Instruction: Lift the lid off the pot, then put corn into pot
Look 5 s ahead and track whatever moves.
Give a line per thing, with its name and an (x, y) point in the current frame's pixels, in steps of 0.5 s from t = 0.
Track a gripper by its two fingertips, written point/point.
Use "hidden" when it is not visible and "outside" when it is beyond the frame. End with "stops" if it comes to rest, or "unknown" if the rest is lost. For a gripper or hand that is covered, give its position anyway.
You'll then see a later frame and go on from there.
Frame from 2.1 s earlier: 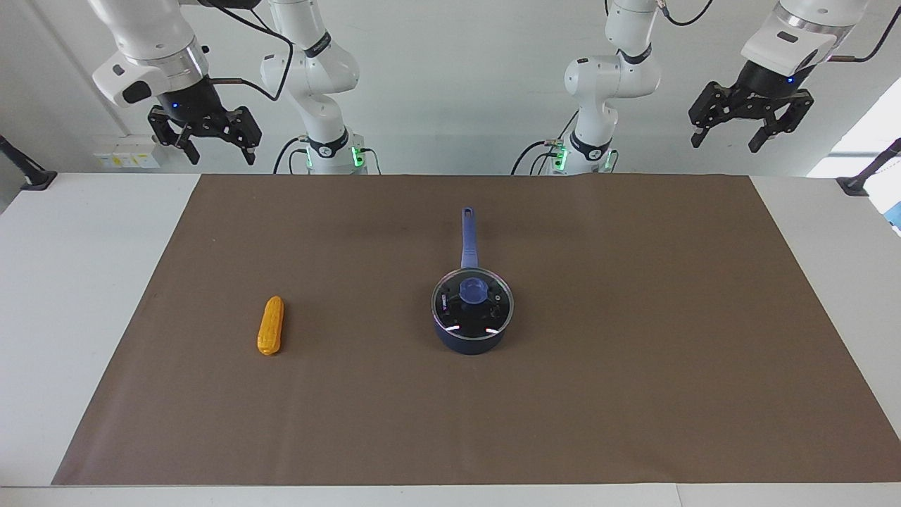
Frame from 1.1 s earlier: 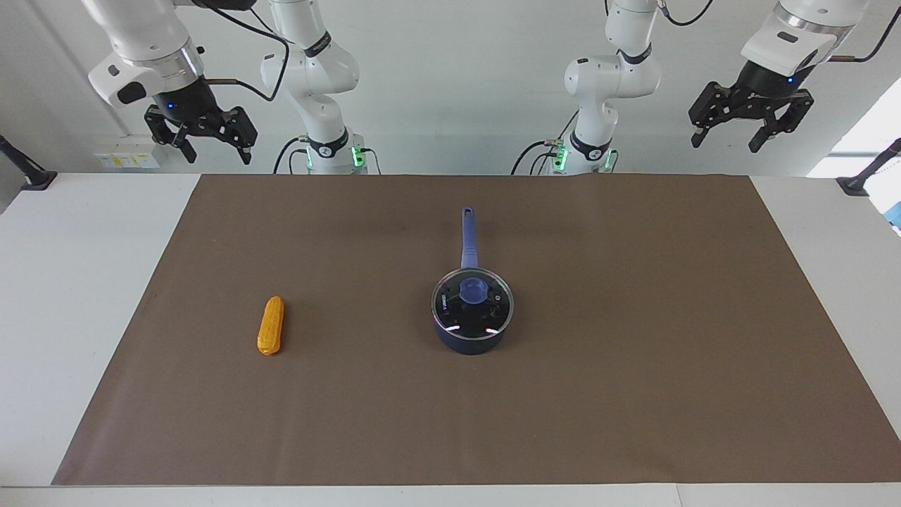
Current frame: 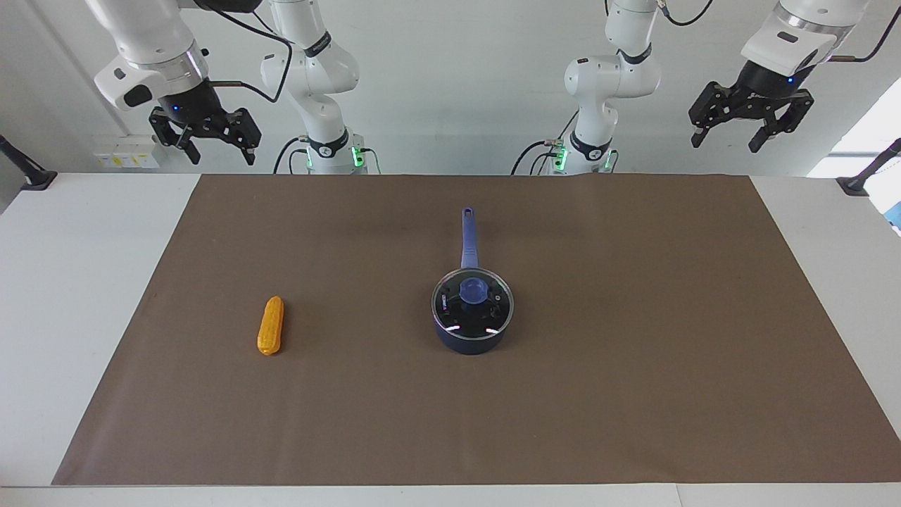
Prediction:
yellow corn cob: (270, 325) (270, 325) (270, 325) (270, 325) (271, 325) (275, 321) (294, 307) (312, 294) (302, 297) stops
robot's left gripper: (699, 143)/(753, 147) (697, 144)/(751, 148) (688, 145)/(743, 150) (603, 175)/(656, 181) (523, 216)/(572, 221) (475, 248)/(521, 249) (455, 270)/(499, 270) (457, 287)/(499, 287) (455, 293)/(496, 293) (460, 296)/(487, 297) (467, 288)/(495, 288)
robot's right gripper: (199, 160)/(249, 162) (210, 195)/(261, 195) (252, 301)/(298, 298) (246, 334)/(289, 334) (257, 333)/(289, 331) (265, 330)/(283, 328) (289, 304)/(309, 301) (304, 297)/(324, 295) (293, 299)/(313, 298) stops

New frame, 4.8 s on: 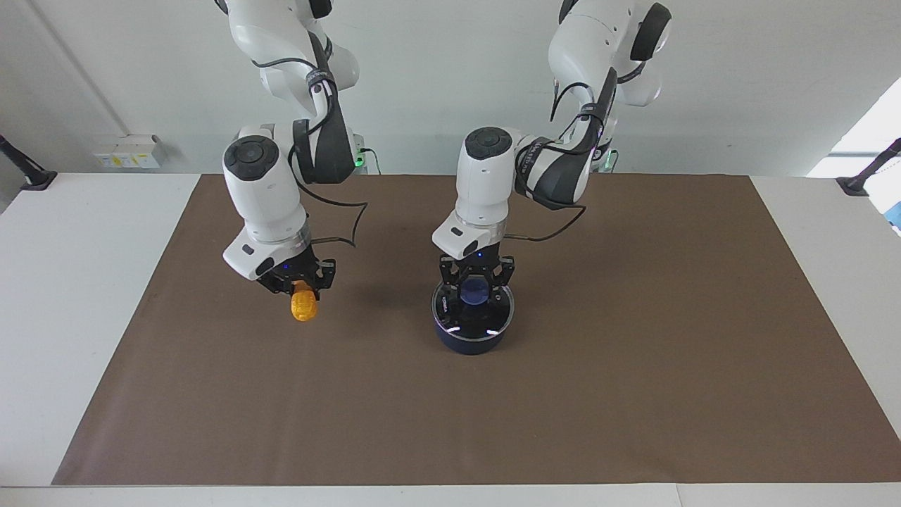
yellow corn cob: (304, 297) (296, 298) (297, 301) (313, 299) (425, 305) (468, 312) (475, 316) stops
glass lid with blue knob: (472, 303) (495, 300) (547, 317) (632, 338) (665, 334) (672, 330) (666, 326) stops
robot's left gripper: (461, 295)/(488, 296) (493, 292)/(522, 291) (583, 321)/(612, 318) (664, 333)/(693, 333) (668, 326)/(695, 327) (665, 320)/(691, 323) (657, 315)/(689, 320) (673, 291)/(720, 300) (694, 219)/(747, 227) (699, 186)/(752, 194) (702, 180)/(755, 188)
robot's right gripper: (296, 299)/(315, 298) (287, 301)/(308, 300) (292, 303)/(312, 302) (356, 299)/(376, 299) (436, 305)/(456, 304) (462, 322)/(480, 321) (468, 319)/(486, 318) (463, 319)/(480, 319) (457, 316)/(489, 315) (426, 304)/(472, 305) (329, 263)/(379, 267)

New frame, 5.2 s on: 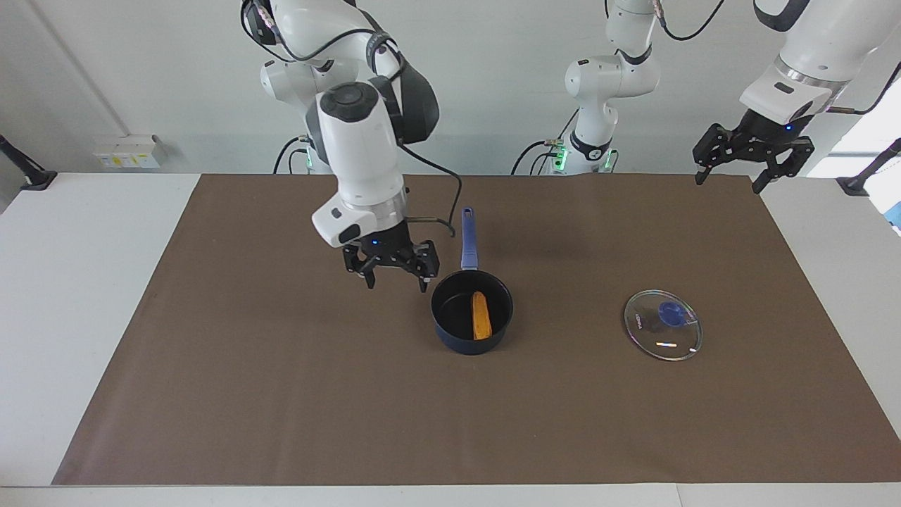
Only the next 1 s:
robot's left gripper: (702, 180)/(756, 188) (706, 180)/(762, 186) (701, 163)/(756, 168)
robot's right gripper: (295, 240)/(346, 241) (232, 200)/(287, 198) (223, 190)/(275, 188)

